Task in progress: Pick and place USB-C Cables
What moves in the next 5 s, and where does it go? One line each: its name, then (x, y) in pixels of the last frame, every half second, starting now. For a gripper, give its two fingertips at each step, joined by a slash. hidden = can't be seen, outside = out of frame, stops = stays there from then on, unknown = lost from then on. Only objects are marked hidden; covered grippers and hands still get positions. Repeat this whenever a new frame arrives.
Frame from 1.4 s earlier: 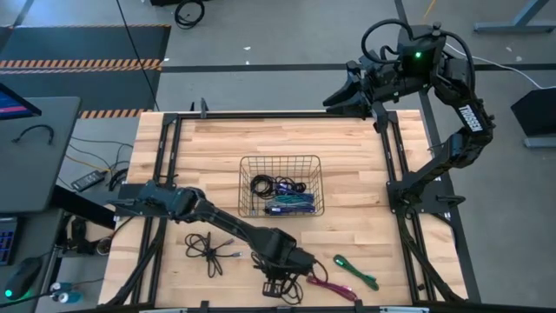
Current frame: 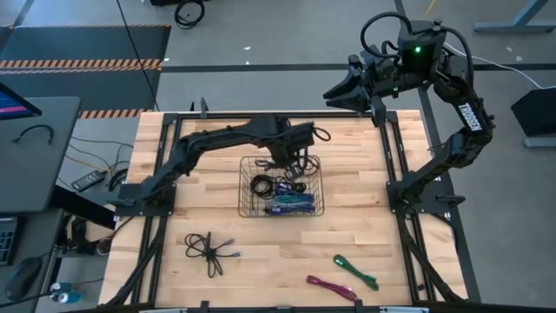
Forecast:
black USB-C cable: (293, 166) (293, 172) (293, 179) (294, 184) stops
robot's left gripper: (287, 161)/(288, 162) (285, 180)/(285, 181) (286, 180)/(287, 181) (286, 183)/(287, 184) (286, 188)/(286, 189) (284, 182)/(290, 191) (285, 176)/(292, 186) (276, 188)/(277, 204) (257, 188)/(257, 208) stops
robot's right gripper: (328, 104)/(326, 98) (328, 105)/(326, 98) (329, 107)/(326, 101) (330, 110)/(327, 103) (331, 111)/(327, 105) (331, 112)/(327, 105) (331, 111)/(327, 104) (345, 155)/(342, 150) (354, 213)/(354, 208) (358, 264)/(360, 259) (358, 279)/(363, 271)

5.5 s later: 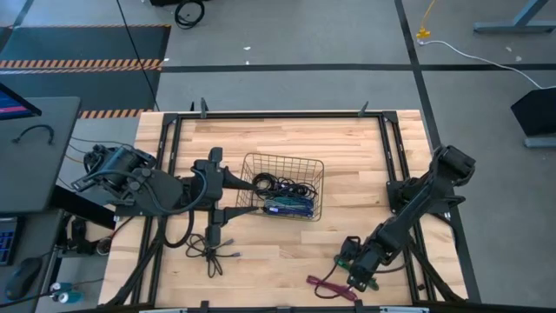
black USB-C cable: (294, 188) (294, 188) (294, 188) (294, 188) (294, 188) hidden hidden (301, 197) stops
green USB-C cable: (356, 272) (356, 273) (357, 273) (330, 231) (294, 192) (294, 204) (296, 211) (298, 217) stops
wire basket: (280, 187) (280, 187) (280, 187) (280, 187) (280, 187) (280, 187) (284, 191) (288, 195) stops
robot's left gripper: (258, 189)/(258, 208) (258, 189)/(259, 208) (258, 189)/(259, 208) (258, 189)/(258, 208) (256, 189)/(257, 209) (250, 202)/(249, 222) (248, 206)/(247, 225) (248, 206)/(247, 225) (248, 206)/(247, 225) (244, 204)/(243, 223) (244, 204)/(243, 223)
robot's right gripper: (356, 280)/(361, 270) (356, 283)/(361, 273) (357, 276)/(358, 275) (334, 240)/(335, 239) (299, 196)/(299, 195) (294, 208)/(293, 207) (297, 217)/(297, 216) (309, 224)/(309, 224) (300, 224)/(299, 218) (301, 224)/(299, 217) (326, 259)/(325, 251)

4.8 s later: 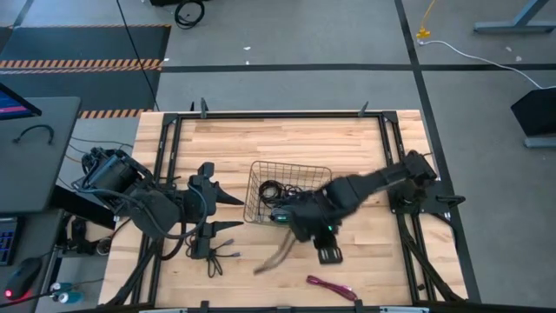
magenta USB-C cable: (333, 288) (333, 288) (333, 288) (333, 288) (333, 288) (334, 284) (334, 274) (315, 238) (300, 187) (297, 192) (298, 211)
robot's right gripper: (320, 249)/(318, 242) (332, 281)/(333, 268) (329, 297)/(332, 282) (329, 294)/(332, 281) (330, 291)/(334, 278) (333, 284)/(334, 281) (333, 279)/(333, 278) (317, 232)/(317, 231) (299, 181)/(299, 180) (291, 206)/(291, 206) (293, 221)/(293, 221)

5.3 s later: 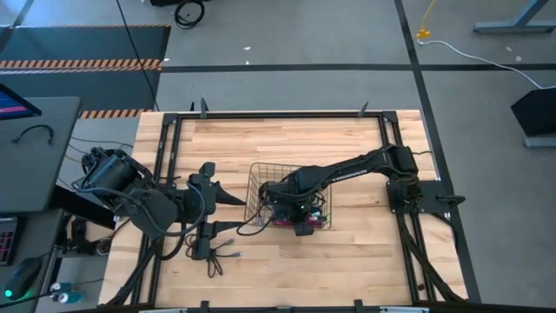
black cable with silver plugs: (209, 253) (209, 253) (209, 253) hidden hidden (209, 253) (209, 253) (207, 251) (203, 254) (208, 258) (230, 238)
robot's left gripper: (245, 205)/(245, 223) (245, 205)/(245, 223) (244, 204)/(244, 223) (233, 231)/(236, 244) (220, 267)/(223, 278) (200, 275)/(203, 288) (223, 262)/(219, 274) (217, 258)/(211, 268) (215, 254)/(211, 263) (224, 257)/(223, 258) (247, 231)/(247, 232)
robot's right gripper: (296, 225)/(296, 225) (297, 226)/(296, 220) (312, 194)/(312, 187) (341, 163)/(342, 156) (347, 165)/(348, 158) (344, 176)/(344, 169) (339, 178)/(340, 171) stops

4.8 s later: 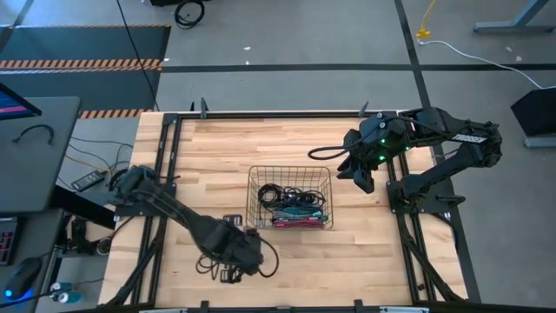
black cable with silver plugs: (219, 259) (247, 207) (263, 195) (276, 192) (288, 190) stops
robot's left gripper: (238, 252)/(238, 253) (263, 199)/(263, 200) (285, 175)/(285, 176) (299, 174)/(299, 174) (301, 184)/(301, 185) (296, 180)/(296, 181) (294, 189)/(294, 189) (294, 203)/(294, 204) (298, 189)/(298, 189) (295, 194)/(294, 195) (299, 192)/(299, 192)
robot's right gripper: (338, 179)/(339, 172) (339, 178)/(339, 170) (345, 149)/(345, 142) (360, 129)/(360, 122) (369, 116)/(371, 109) (369, 119)/(370, 111) (368, 120)/(370, 112) (366, 120)/(368, 113) (361, 123)/(363, 117) stops

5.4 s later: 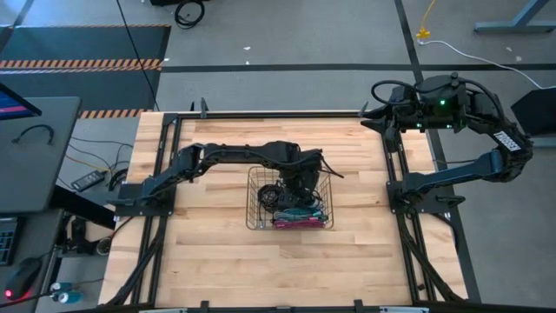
robot's left gripper: (300, 191)/(300, 192) (301, 189)/(299, 196) (307, 175)/(305, 185) (291, 144)/(292, 157) (260, 138)/(262, 152) (247, 140)/(249, 154) (247, 140)/(249, 154) (245, 141)/(247, 155) (240, 148)/(242, 155) (236, 153)/(236, 153) (224, 166)/(224, 166)
robot's right gripper: (360, 123)/(363, 116) (360, 123)/(363, 116) (360, 123)/(363, 116) (363, 120)/(363, 118) (371, 148)/(371, 147) (342, 190)/(342, 190) (328, 191)/(328, 191) (331, 188)/(331, 188) (355, 161)/(355, 161) (322, 162)/(322, 162) (317, 154)/(317, 154)

